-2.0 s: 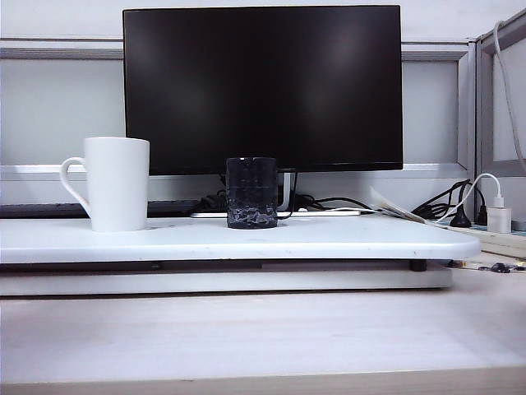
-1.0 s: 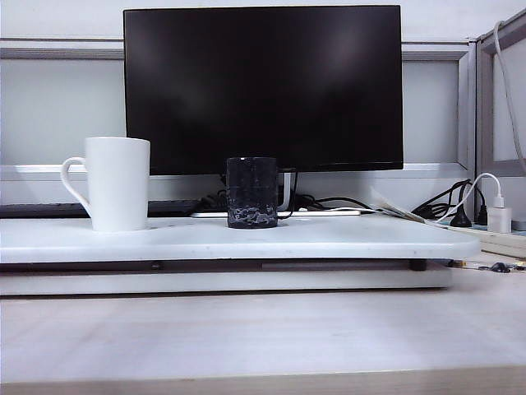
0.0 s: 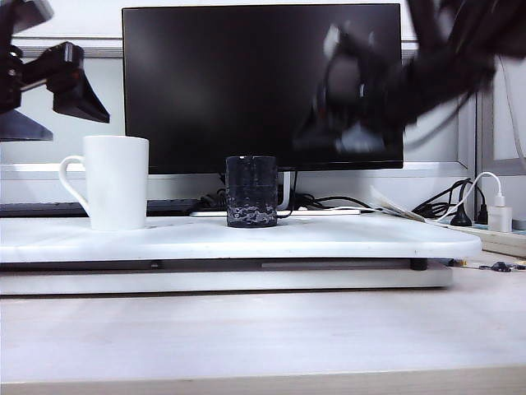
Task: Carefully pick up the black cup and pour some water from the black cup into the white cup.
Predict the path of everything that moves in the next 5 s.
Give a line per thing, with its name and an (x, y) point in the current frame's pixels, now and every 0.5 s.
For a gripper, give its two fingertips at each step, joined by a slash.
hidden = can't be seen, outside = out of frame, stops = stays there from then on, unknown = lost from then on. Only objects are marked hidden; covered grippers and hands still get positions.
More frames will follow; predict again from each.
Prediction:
black glass cup: (255, 193) (255, 193) (252, 192) (259, 191) (258, 177) (246, 132) (224, 83) (185, 113) (176, 126) (168, 129) (159, 132)
white mug: (112, 184) (112, 184) (112, 184) (112, 184) (112, 184) (112, 184) (112, 184) (112, 184) (112, 184) (110, 183) (95, 183)
robot's left gripper: (54, 136)/(108, 119) (70, 129)/(122, 114) (69, 126)/(121, 112) (69, 126)/(121, 112) (69, 126)/(121, 112) (73, 126)/(124, 111) (72, 116)/(122, 101) (80, 84)/(128, 71) (74, 108)/(124, 100) (67, 116)/(118, 111) (57, 125)/(109, 124)
robot's right gripper: (294, 142)/(336, 149) (281, 172)/(320, 175) (275, 189)/(312, 190) (294, 191)/(296, 191) (292, 185)/(293, 185) (272, 128)/(273, 128) (248, 76)/(249, 77) (212, 108)/(212, 108) (207, 119)/(207, 119) (194, 112)/(194, 112) (180, 108)/(181, 108)

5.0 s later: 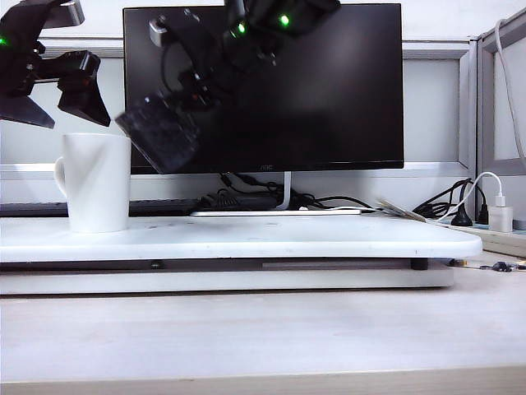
black glass cup: (159, 132) (164, 127) (157, 121) (166, 115) (164, 108) (163, 105) (162, 101) (161, 95) (163, 93) (156, 90) (184, 67)
robot's left gripper: (57, 125)/(109, 124) (55, 125)/(108, 124) (54, 125)/(107, 124) (54, 125)/(107, 124) (53, 127)/(107, 126) (50, 130)/(104, 130) (48, 130)/(102, 129) (47, 127)/(102, 126) (47, 127)/(101, 126) (45, 121)/(100, 120) (38, 96)/(94, 94)
robot's right gripper: (180, 108)/(181, 108) (184, 102)/(184, 102) (176, 94)/(176, 94) (183, 84)/(184, 83) (177, 75)/(177, 75) (173, 74)/(173, 73) (171, 68)/(171, 67) (170, 62)/(170, 61) (170, 58)/(170, 58) (169, 58)/(170, 57) (213, 51)/(214, 51)

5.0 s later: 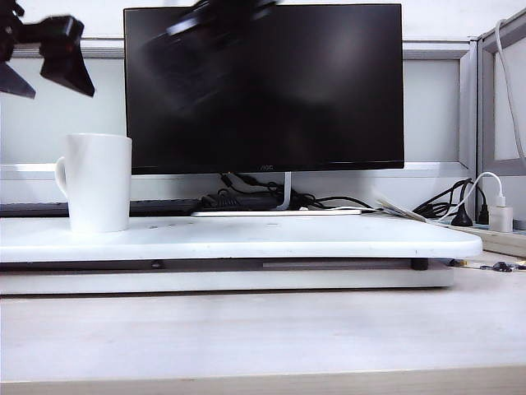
black glass cup: (184, 67) (257, 23) (266, 95) (267, 171) (260, 192) (256, 192) stops
robot's left gripper: (38, 96)/(94, 94) (125, 46)/(171, 14) (147, 39)/(195, 7) (137, 47)/(188, 26) (134, 49)/(185, 30) (133, 53)/(184, 37) (133, 56)/(184, 39) (104, 1)/outside outside outside outside/(4, 64)
robot's right gripper: (213, 51)/(213, 51) (288, 4)/(289, 4) (295, 79)/(296, 78) (304, 165)/(305, 165) (294, 195)/(295, 195) (292, 195)/(293, 195) (284, 193)/(310, 195) (312, 79)/(340, 84) outside outside (444, 101)/(480, 113)

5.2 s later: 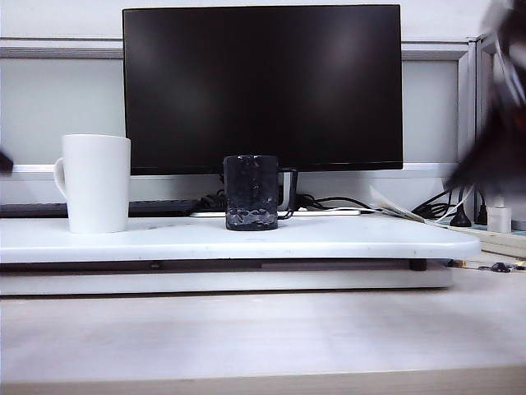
robot's left gripper: outside/(5, 157) outside/(4, 164) outside outside outside outside outside outside outside outside outside
robot's right gripper: (448, 175)/(485, 184) (453, 191)/(490, 199) (486, 106)/(522, 121) outside outside outside outside outside outside stops

